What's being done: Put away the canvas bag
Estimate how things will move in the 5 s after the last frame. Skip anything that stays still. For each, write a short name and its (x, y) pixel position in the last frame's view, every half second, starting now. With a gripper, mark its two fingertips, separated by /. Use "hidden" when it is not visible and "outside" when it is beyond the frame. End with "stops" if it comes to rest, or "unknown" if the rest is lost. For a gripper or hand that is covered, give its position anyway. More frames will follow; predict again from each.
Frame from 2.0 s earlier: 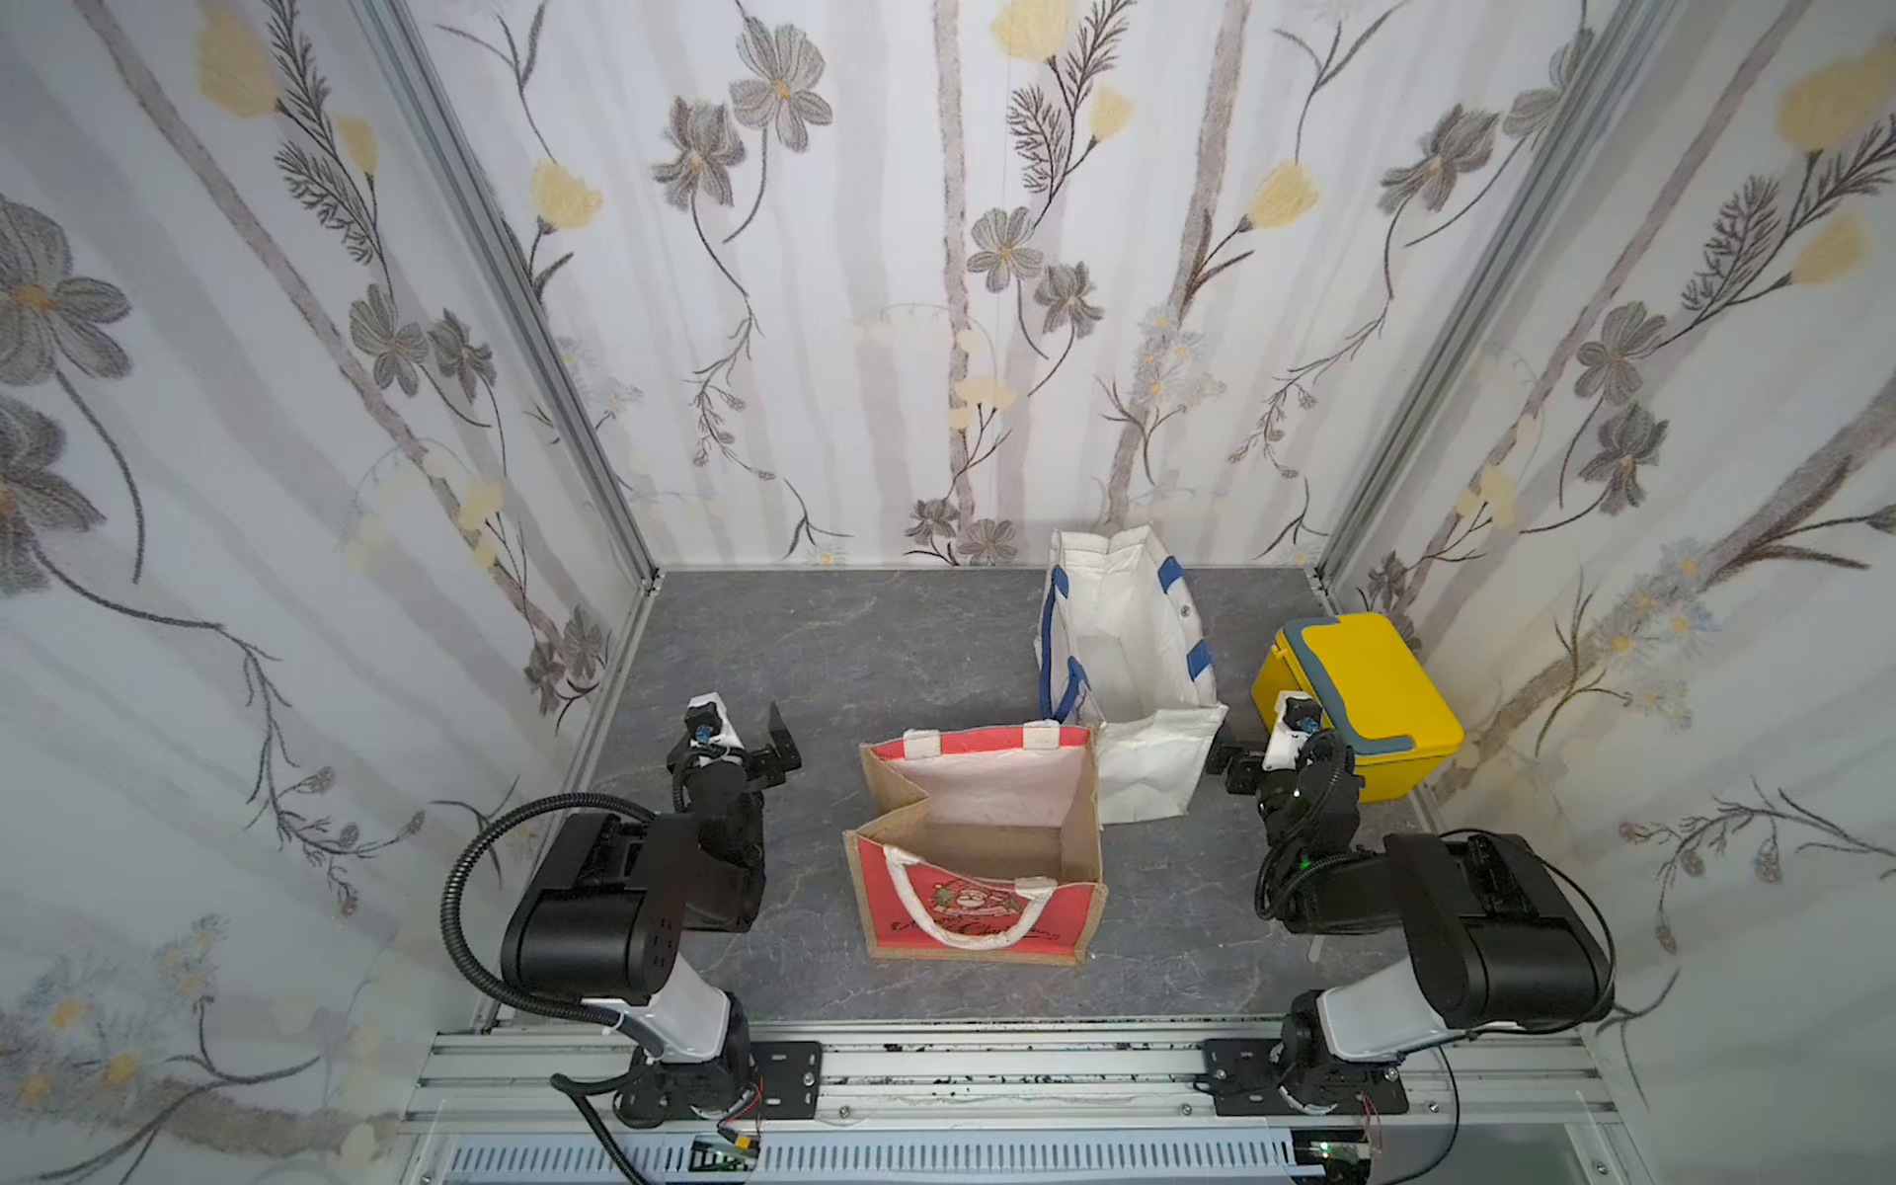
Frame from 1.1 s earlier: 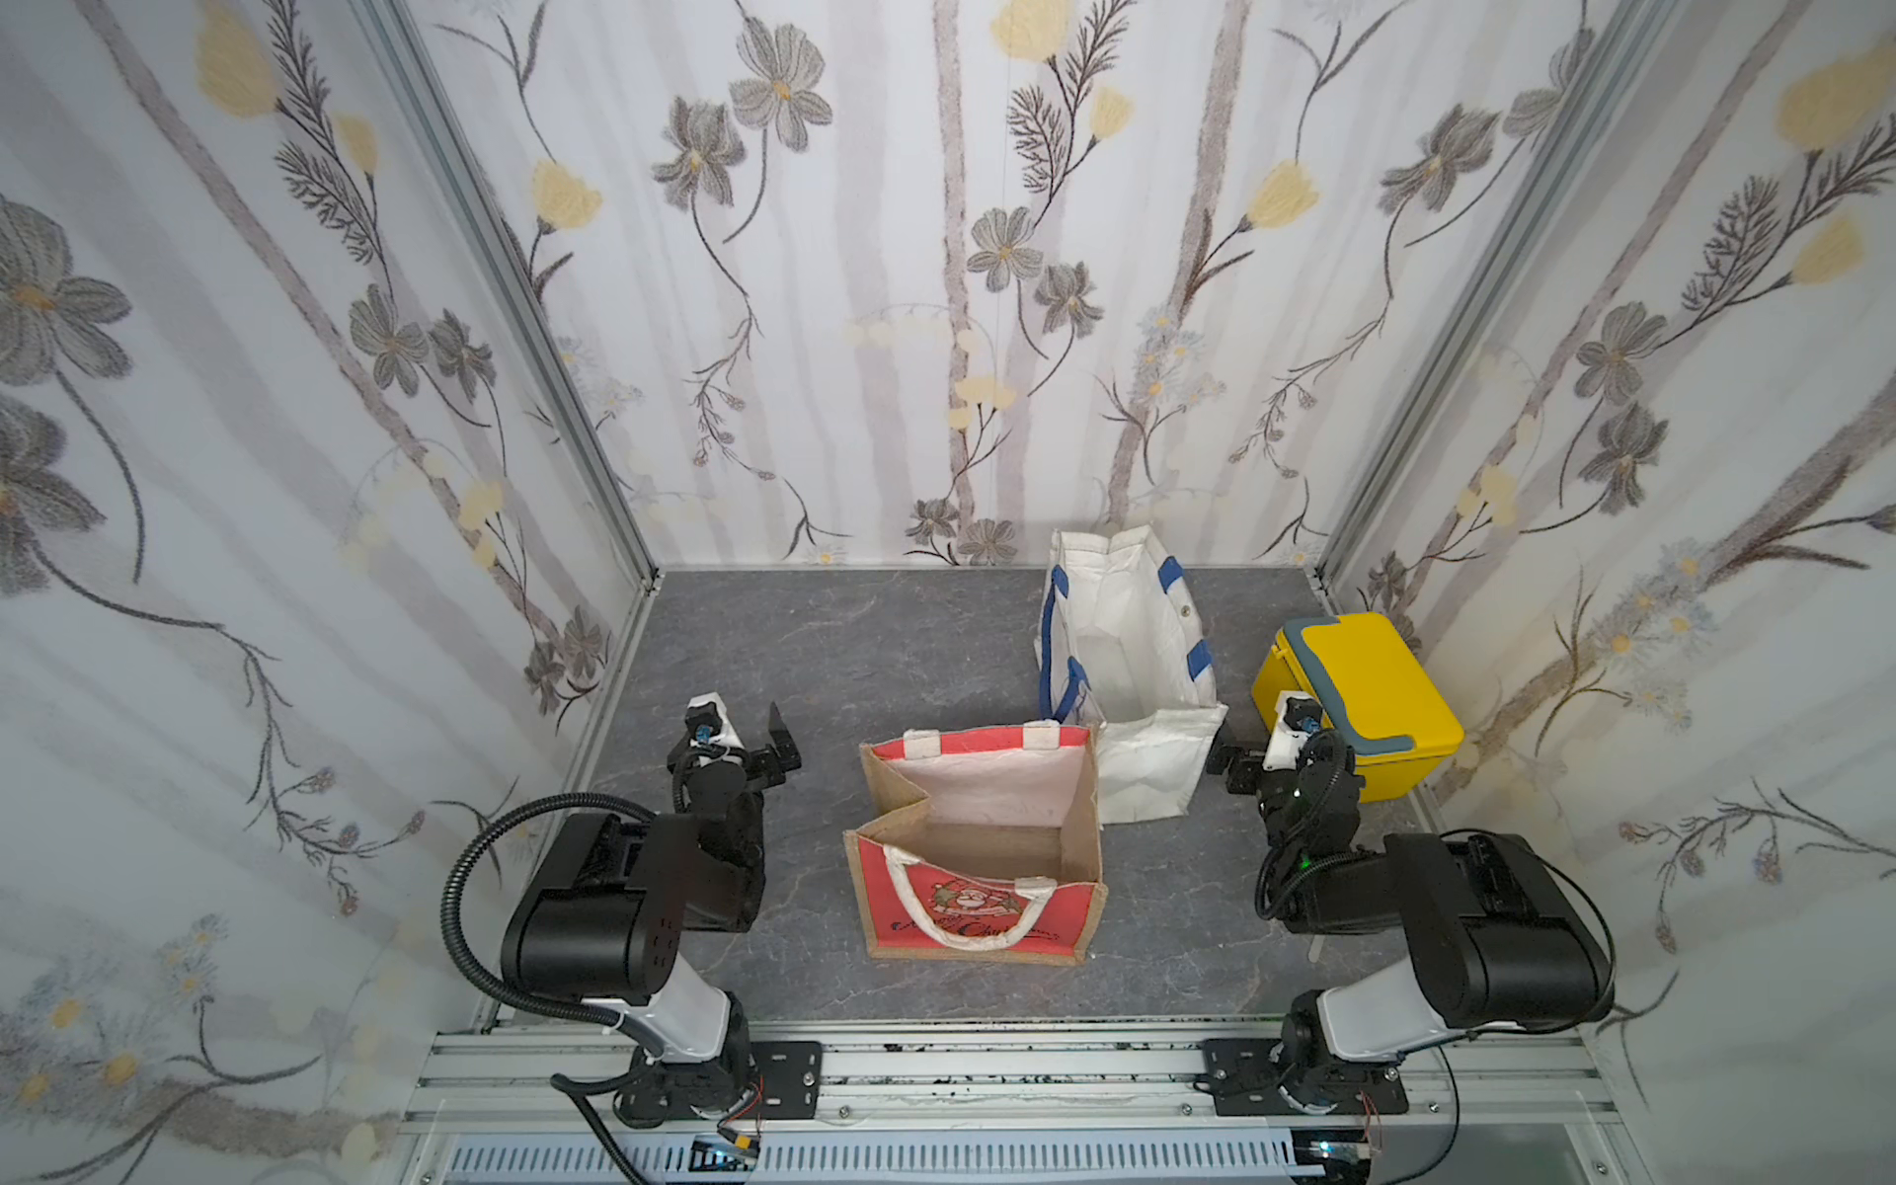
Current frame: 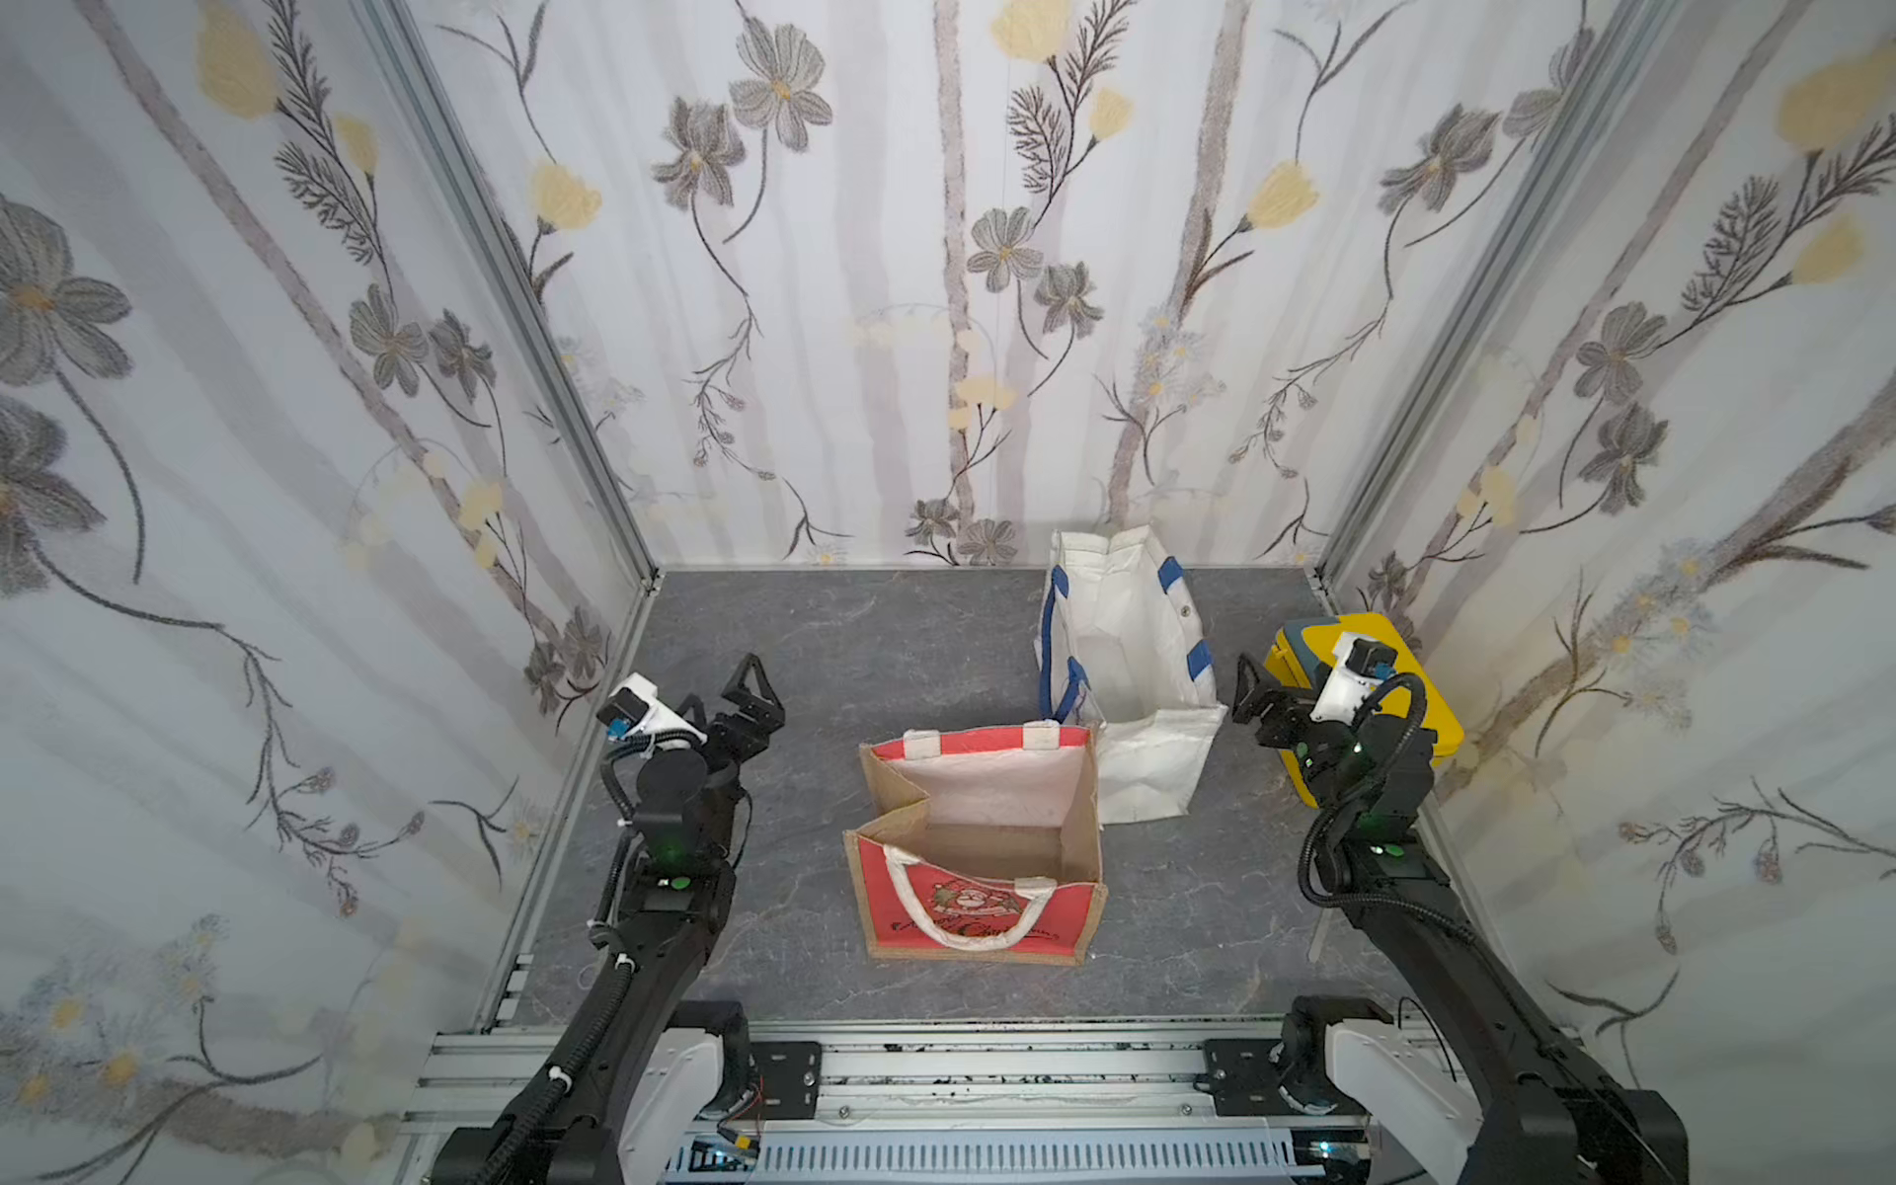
red Christmas canvas bag: (978, 844) (978, 844) (978, 844) (977, 844) (975, 844) (975, 843) (970, 829) (945, 797) (948, 791) stops
robot's left gripper: (694, 696)/(749, 658) (763, 712)/(818, 681) (799, 731)/(856, 714) (821, 753)/(876, 748) (848, 767)/(890, 769) (890, 795)/(940, 804) (882, 785)/(914, 789) (815, 778)/(868, 773) (840, 754)/(865, 753) (823, 769)/(834, 768) (856, 774)/(909, 779)
robot's right gripper: (1243, 655)/(1314, 666) (1113, 660)/(1178, 638) (981, 755)/(1041, 699) (913, 856)/(954, 793) (915, 857)/(960, 781) (928, 880)/(943, 851) (948, 853)/(952, 844) (957, 841)/(961, 835) stops

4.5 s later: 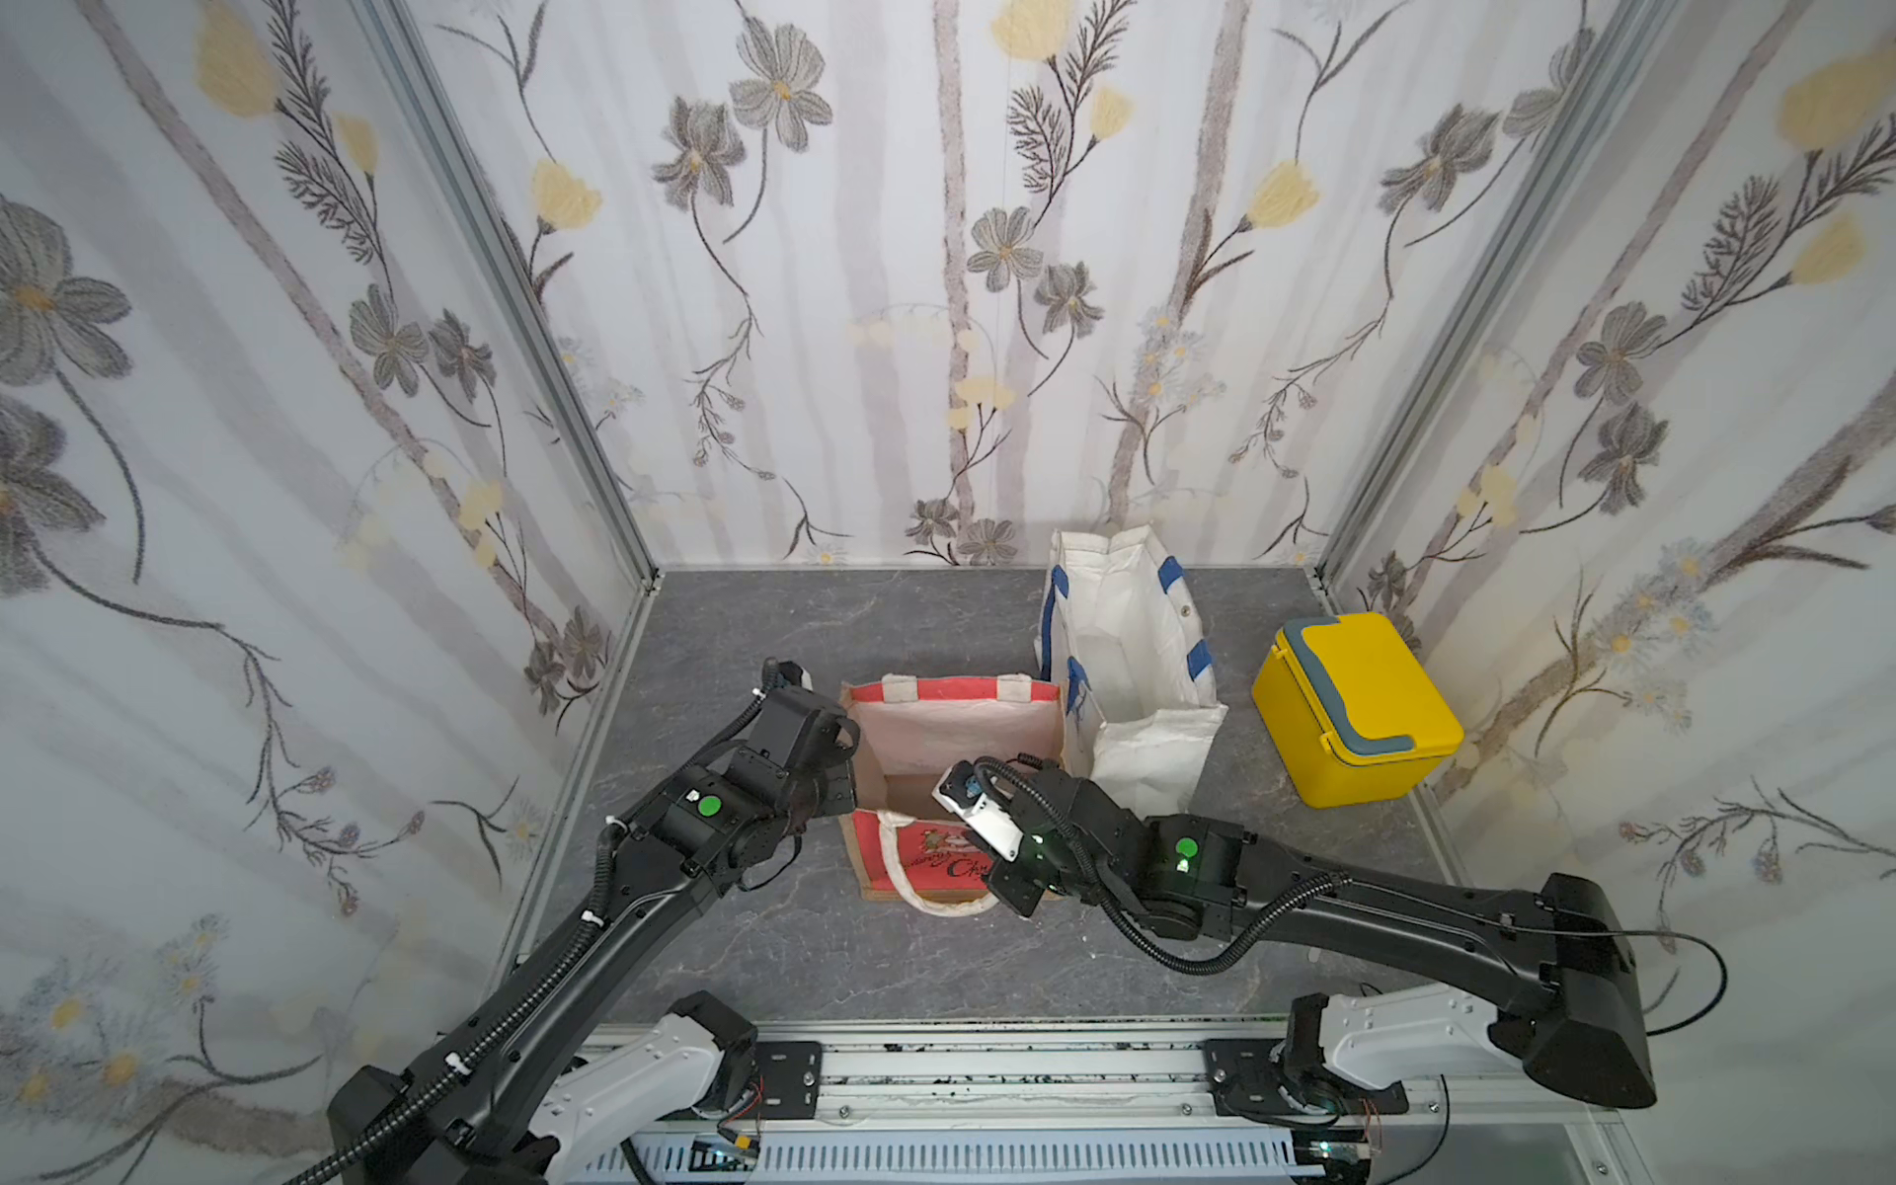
robot's left gripper: (823, 769)/(834, 768) (856, 774)/(909, 779) (894, 810)/(942, 832) (909, 809)/(920, 815) (919, 817)/(921, 819) (912, 820)/(915, 822) (908, 815)/(911, 817) (912, 807)/(916, 810) (891, 783)/(920, 800) (820, 696)/(890, 738) (878, 706)/(931, 761)
robot's right gripper: (967, 834)/(969, 830) (953, 832)/(954, 829) (971, 831)/(972, 828) (978, 828)/(982, 820) (948, 829)/(961, 769) (920, 818)/(921, 764) (926, 810)/(929, 762) (921, 809)/(927, 755) (925, 791)/(927, 779) stops

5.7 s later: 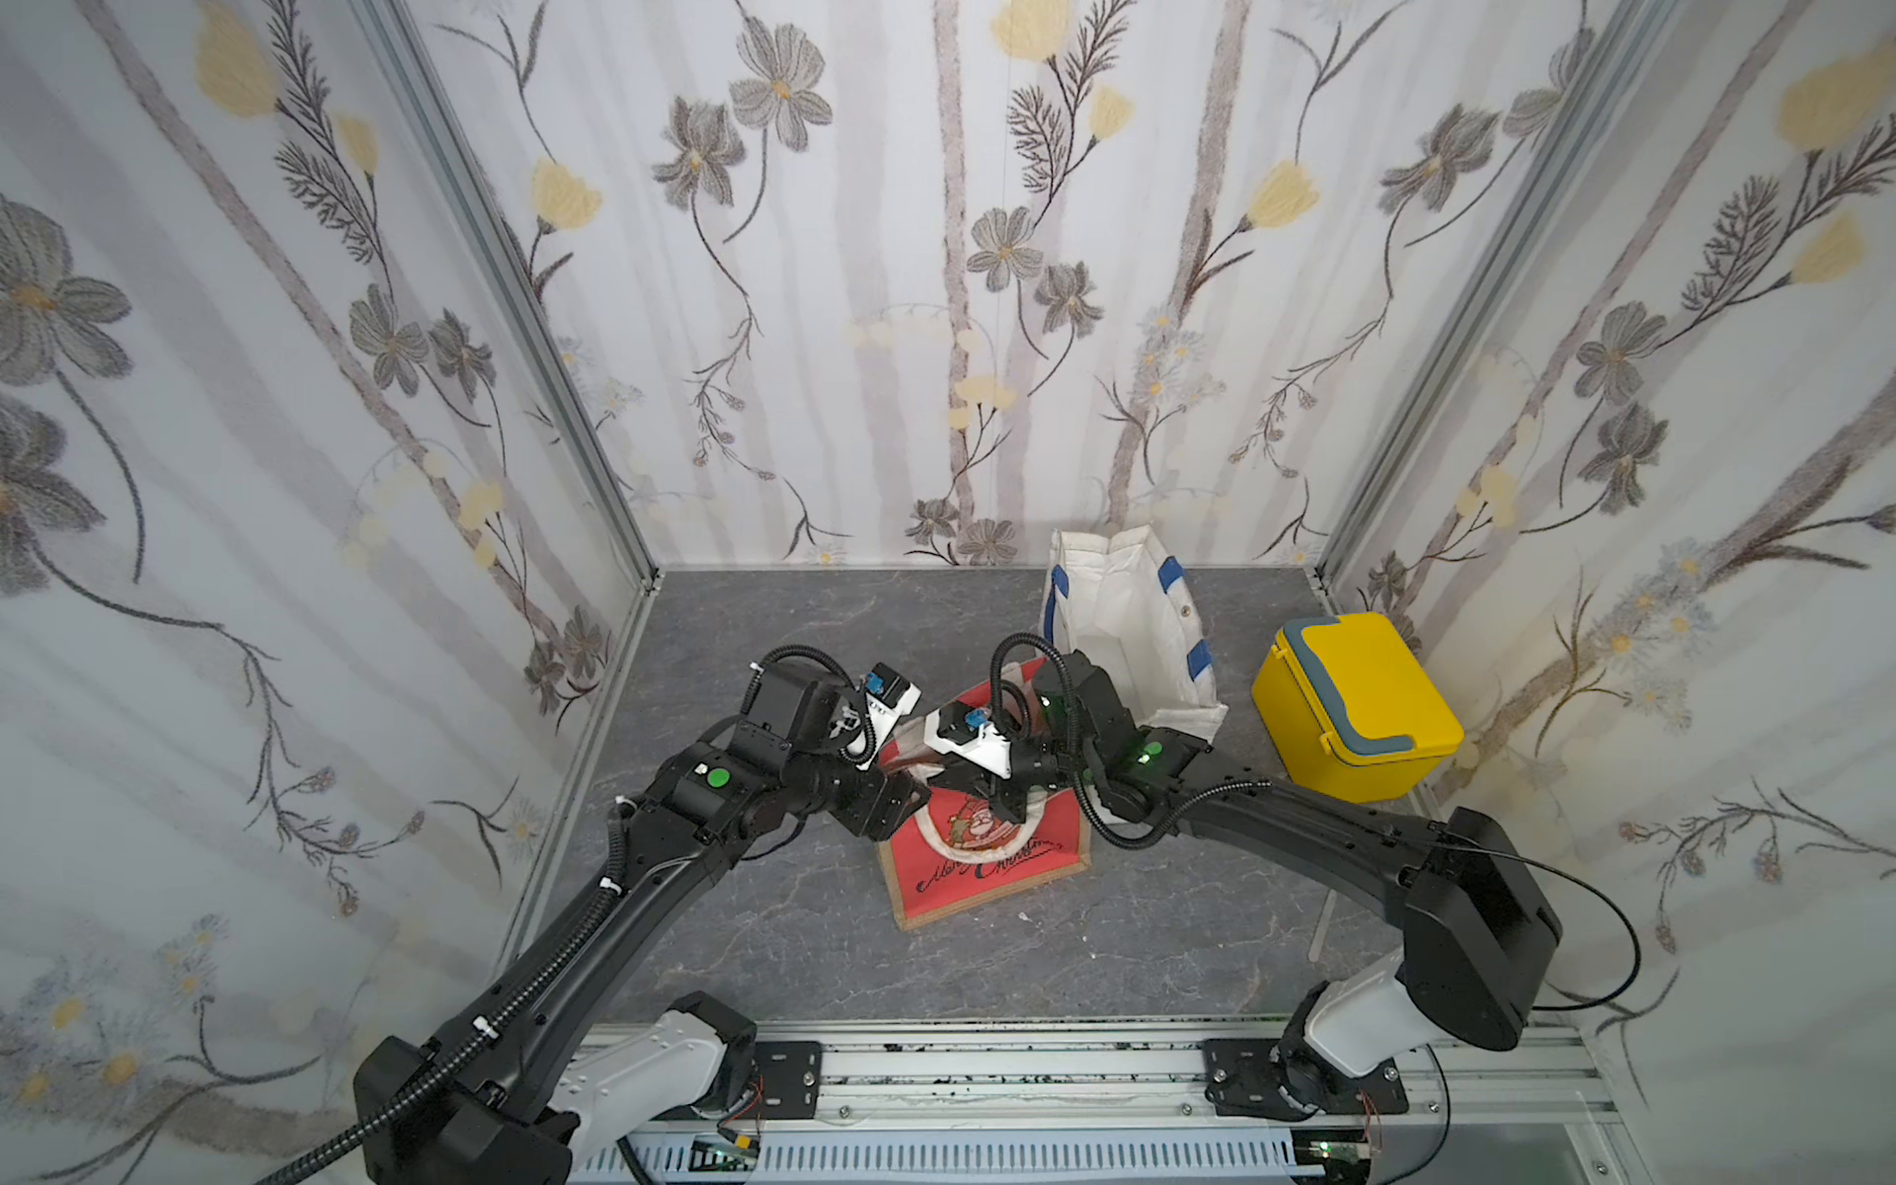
red Christmas canvas bag: (981, 797) (972, 794) (968, 802) (957, 804) (947, 810) (941, 807) stops
robot's left gripper: (887, 763)/(930, 799) (891, 780)/(893, 781) (897, 789)/(899, 793) (886, 786)/(889, 790) (877, 711)/(924, 766) (902, 757)/(906, 763) (885, 764)/(891, 770) stops
robot's right gripper: (929, 779)/(930, 772) (927, 781)/(936, 723) (931, 780)/(936, 698) (948, 756)/(949, 730) (946, 753)/(946, 750) (928, 757)/(936, 720) (998, 765)/(1043, 692) (1017, 806)/(1060, 738) (981, 785)/(1016, 721) (976, 799)/(1010, 723) (979, 779)/(994, 747)

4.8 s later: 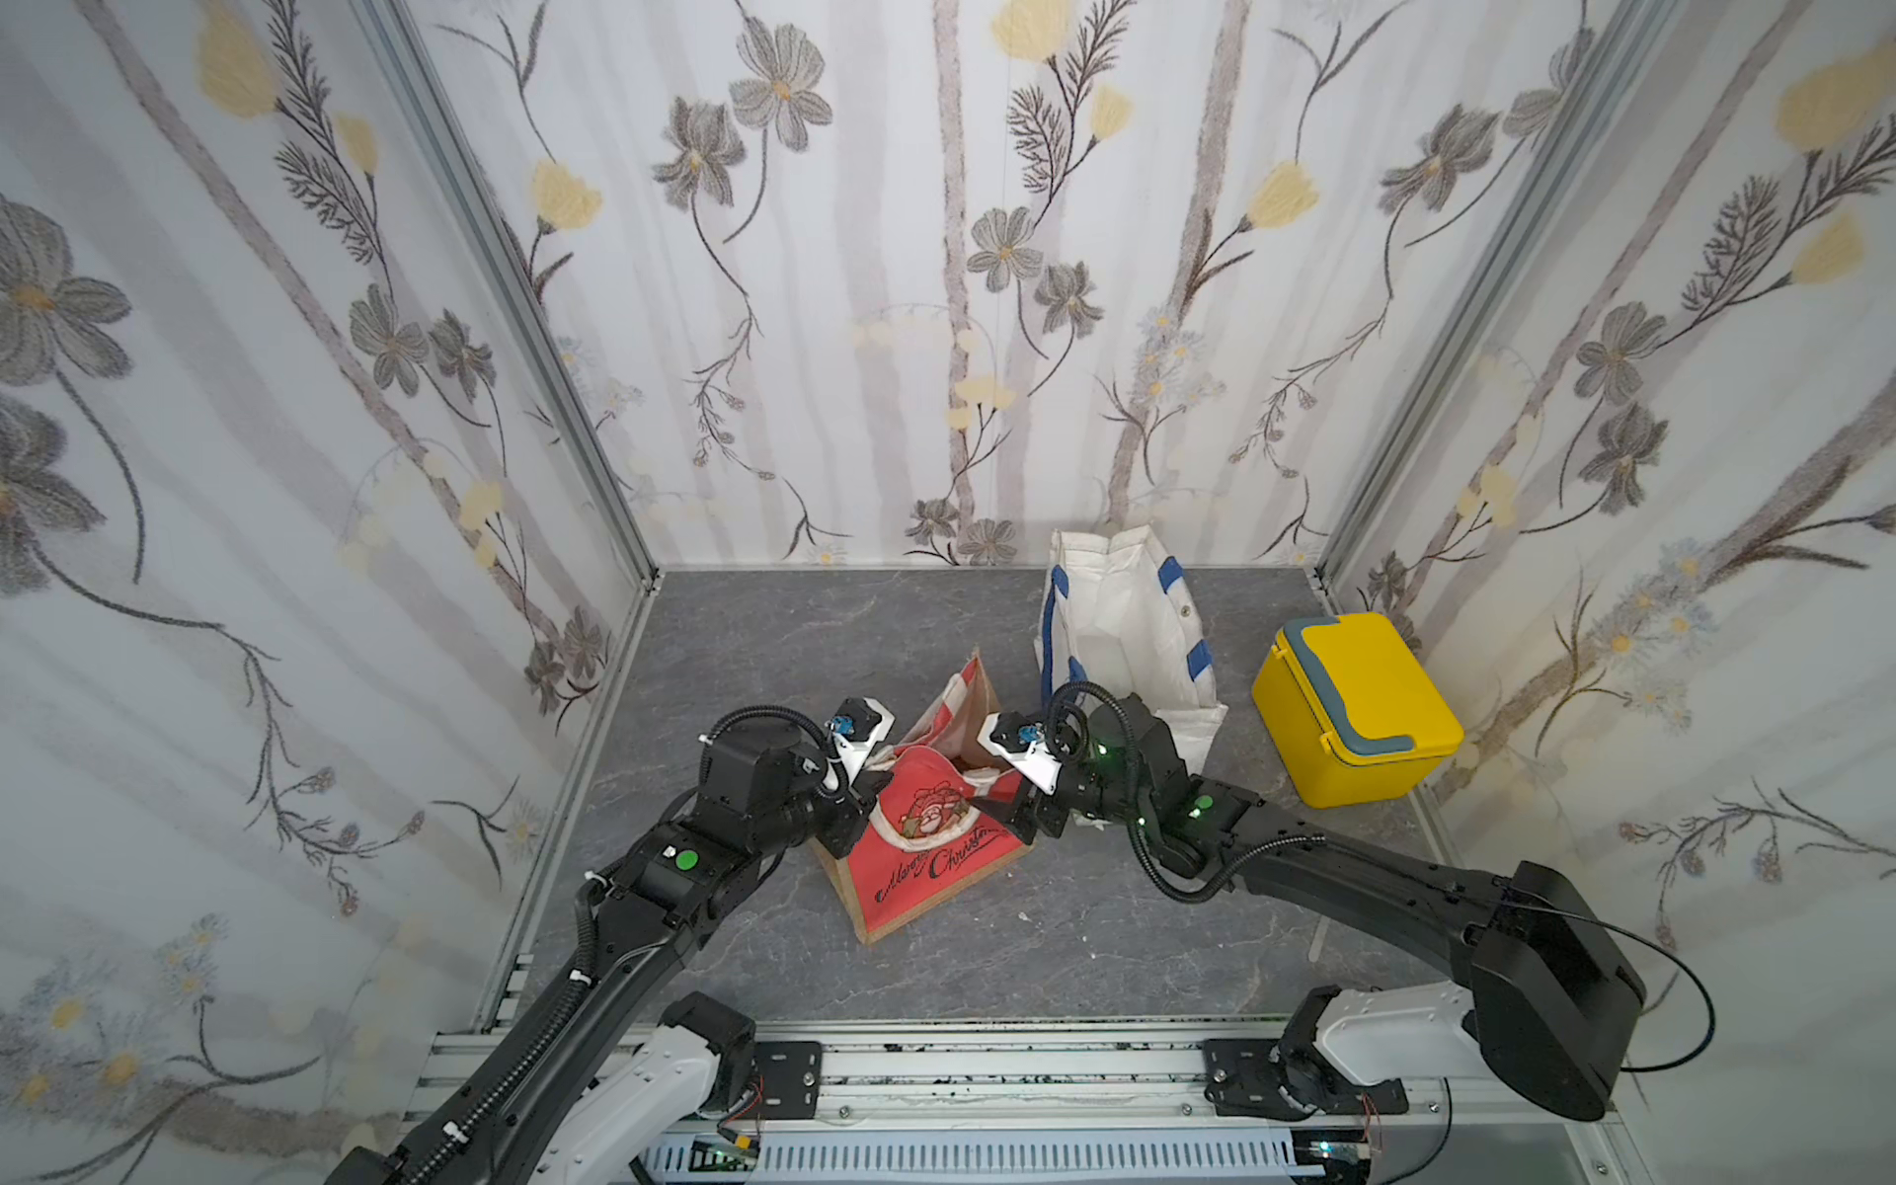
red Christmas canvas bag: (930, 803) (934, 804) (937, 809) (938, 810) (930, 817) (918, 827) (917, 831) stops
robot's left gripper: (884, 772)/(890, 777) (868, 724)/(913, 766) (914, 724)/(941, 755) (918, 733)/(936, 756) (957, 731)/(967, 746) (942, 762)/(944, 765) (942, 773)/(944, 776) (927, 750)/(941, 773) (939, 736)/(966, 783) (955, 770)/(958, 775) (963, 741)/(990, 795)
robot's right gripper: (970, 800)/(999, 733) (977, 763)/(983, 750) (969, 780)/(977, 761) (995, 805)/(1015, 763) (990, 781)/(995, 773) (998, 801)/(1027, 743) (978, 764)/(1009, 691) (974, 775)/(982, 737) (973, 773)/(975, 761) (979, 810)/(988, 777) (980, 798)/(980, 795)

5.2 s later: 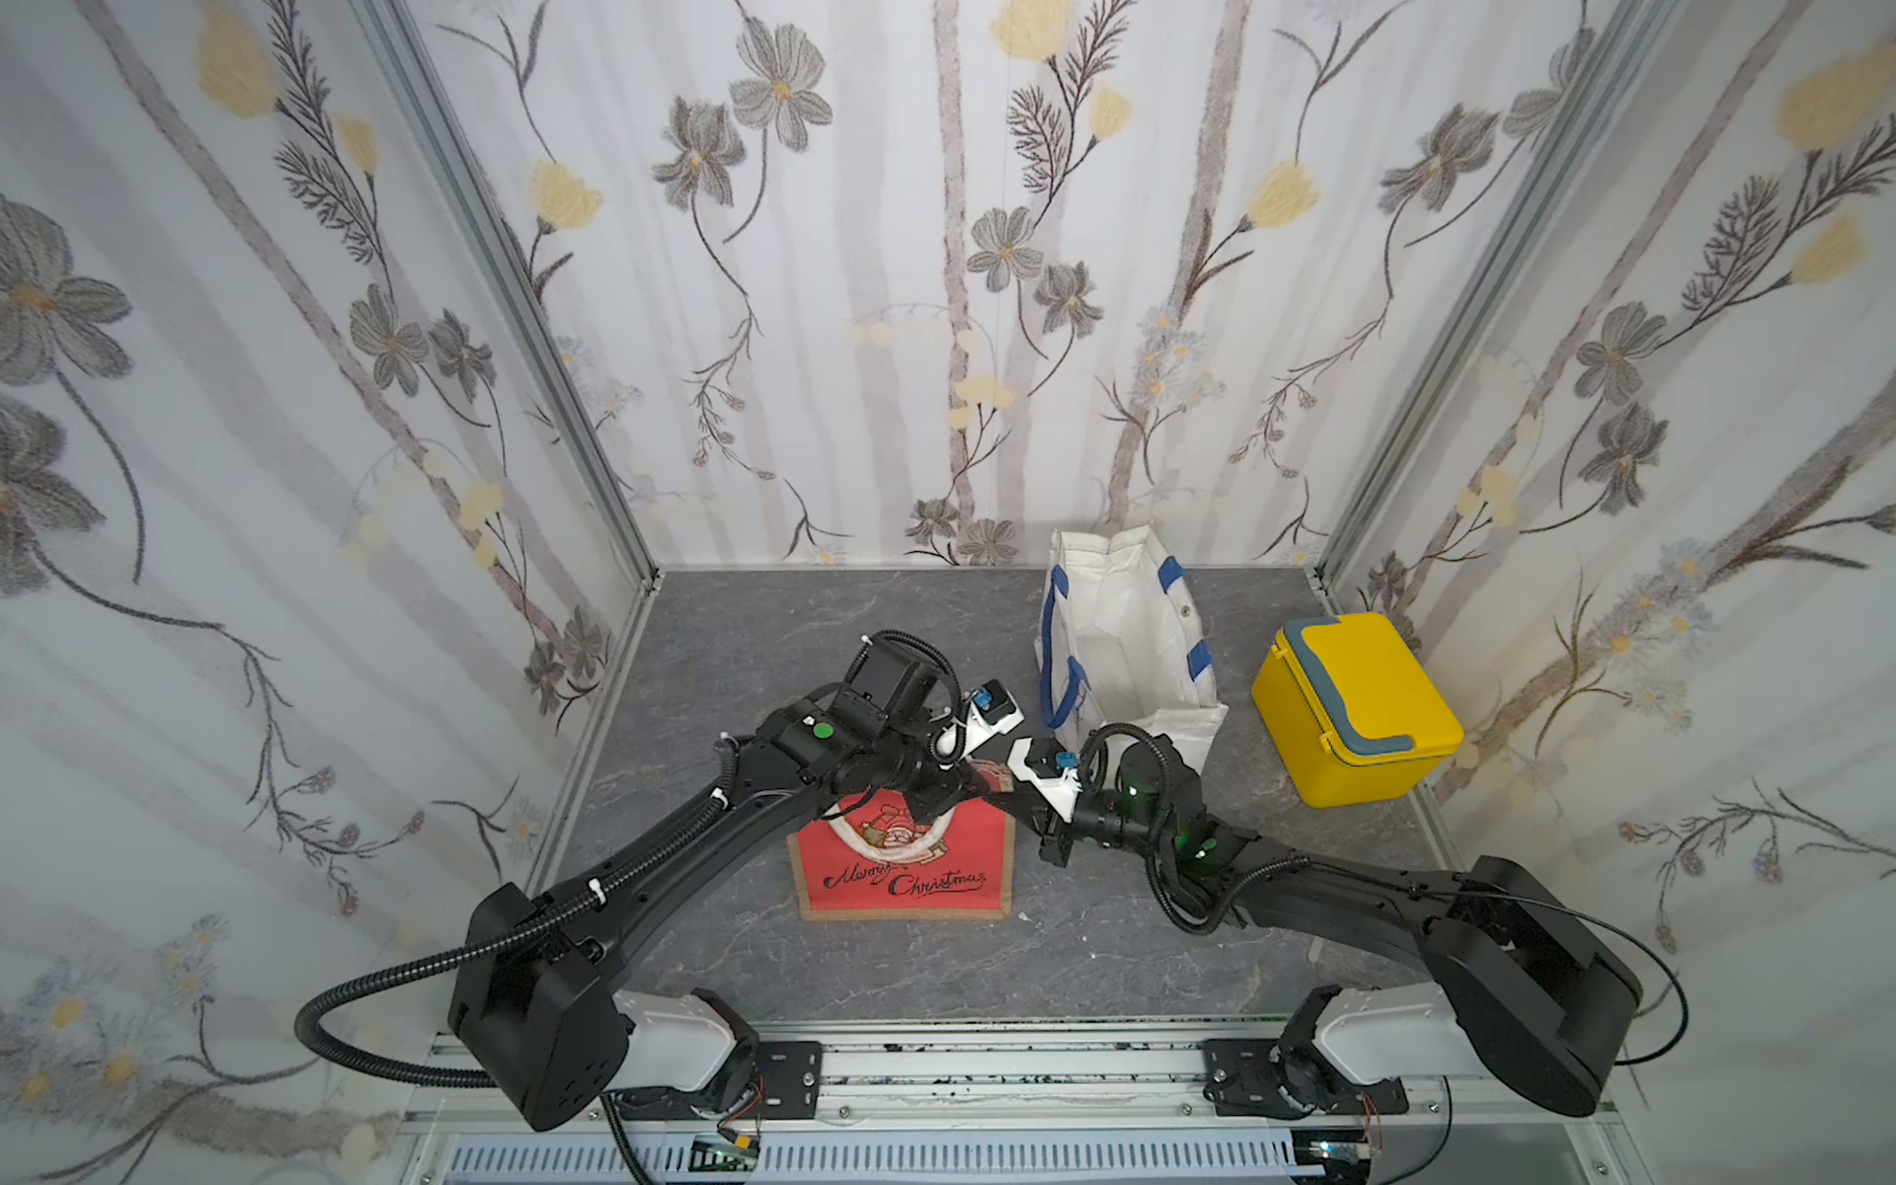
robot's left gripper: (975, 766)/(986, 789) (946, 751)/(966, 791) (953, 721)/(989, 793) (964, 781)/(966, 786) (964, 797)/(967, 805) stops
robot's right gripper: (983, 796)/(984, 794) (983, 803)/(988, 789) (986, 800)/(988, 794) (977, 825)/(990, 790) (987, 847)/(1017, 771) (982, 842)/(985, 830) (983, 843)/(986, 835) (1021, 909)/(1048, 847) (999, 902)/(1009, 870) (1004, 882)/(1013, 859) (1028, 862)/(1071, 790)

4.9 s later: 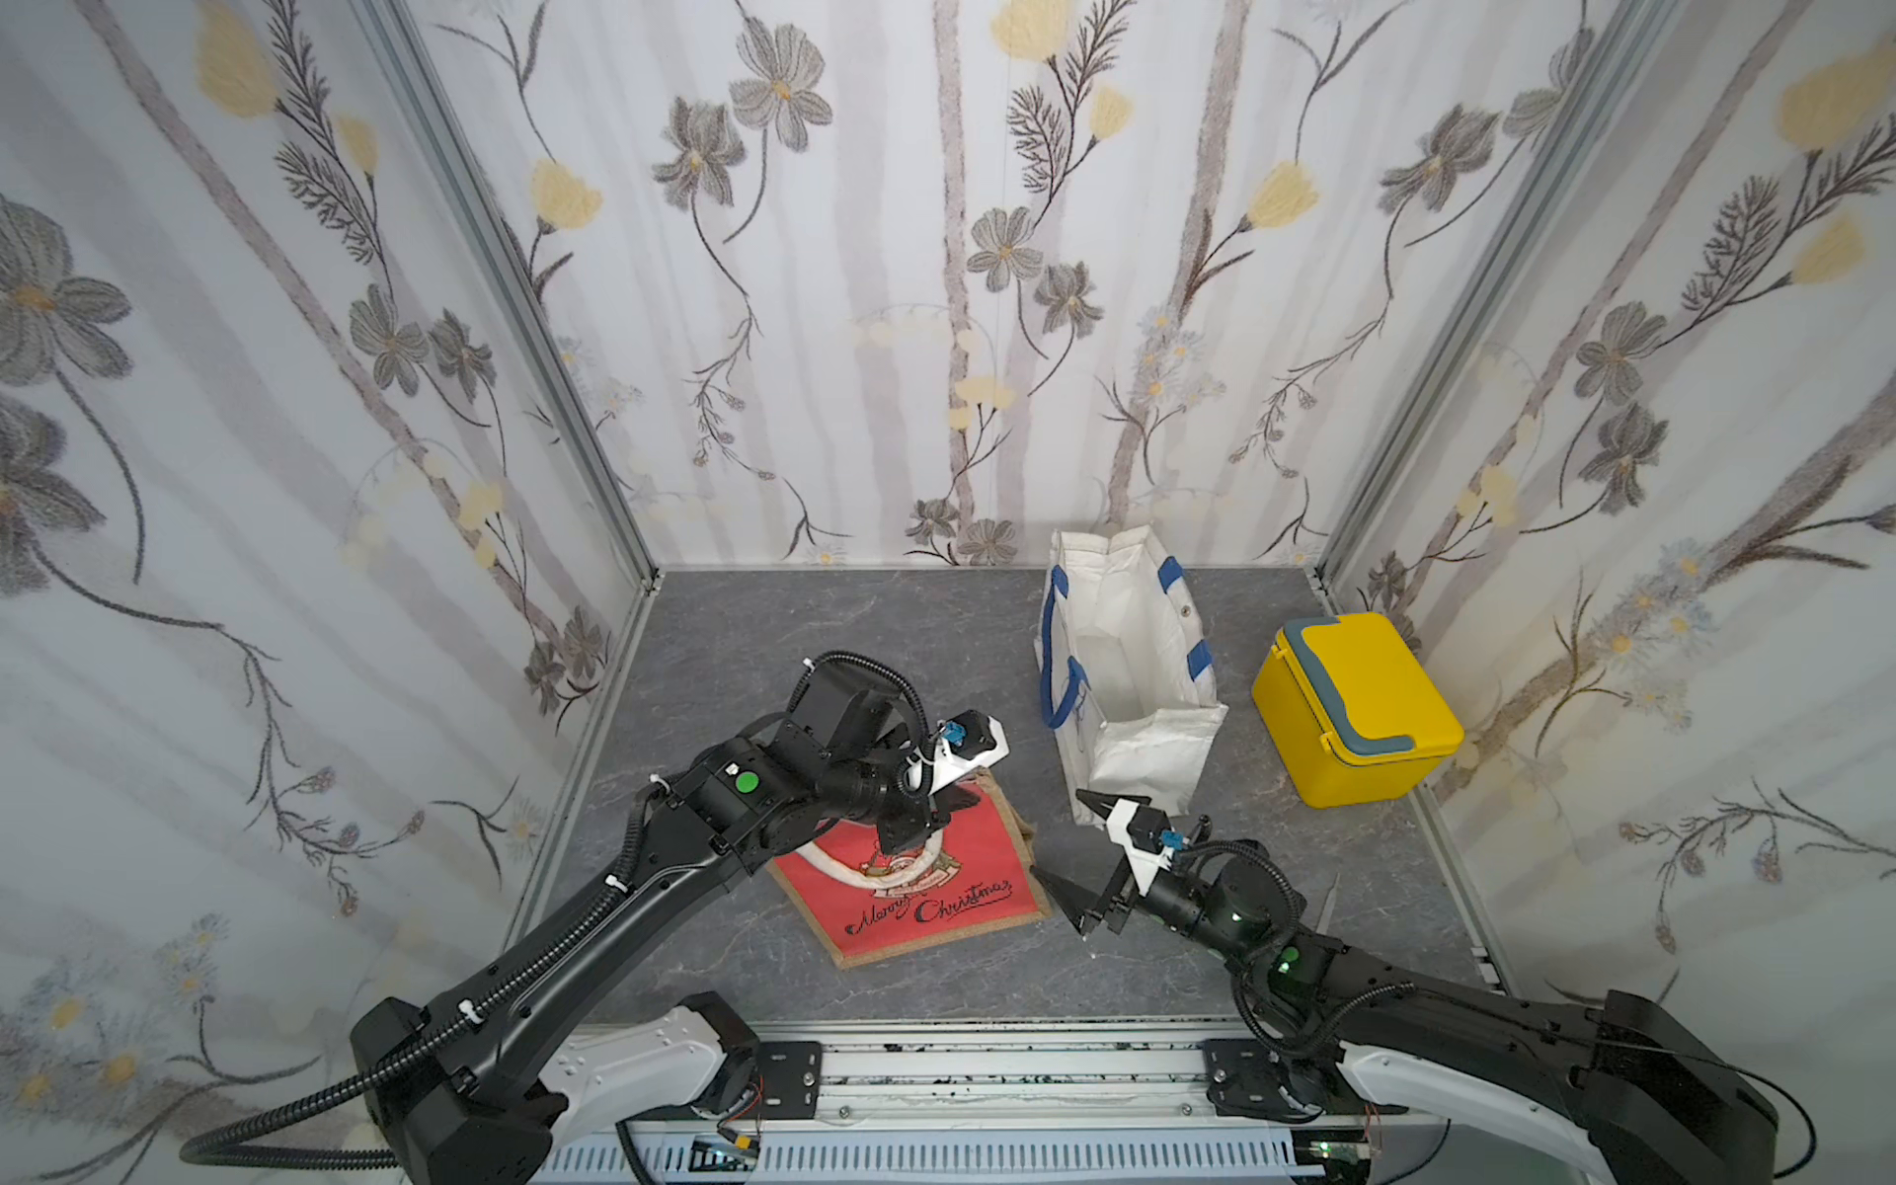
red Christmas canvas bag: (906, 859) (909, 859) (901, 844) (902, 840) (900, 825) (889, 791) (879, 756) (881, 732) (889, 721) stops
robot's left gripper: (974, 794)/(976, 802) (983, 792)/(985, 800) (978, 795)/(980, 803) (973, 791)/(975, 800) (941, 685)/(990, 760) (777, 589)/(860, 604) (699, 675)/(767, 640) (754, 788)/(792, 756) (807, 785)/(841, 760) (823, 797)/(855, 774) (836, 801)/(849, 792)
robot's right gripper: (1032, 869)/(1074, 799) (987, 871)/(1015, 797) (994, 852)/(995, 848) (994, 890)/(1007, 851) (995, 874)/(997, 870) (976, 841)/(978, 838) (963, 817)/(966, 814) (967, 791)/(970, 790) (962, 778)/(965, 777) (972, 777)/(975, 776) (964, 764)/(972, 762)

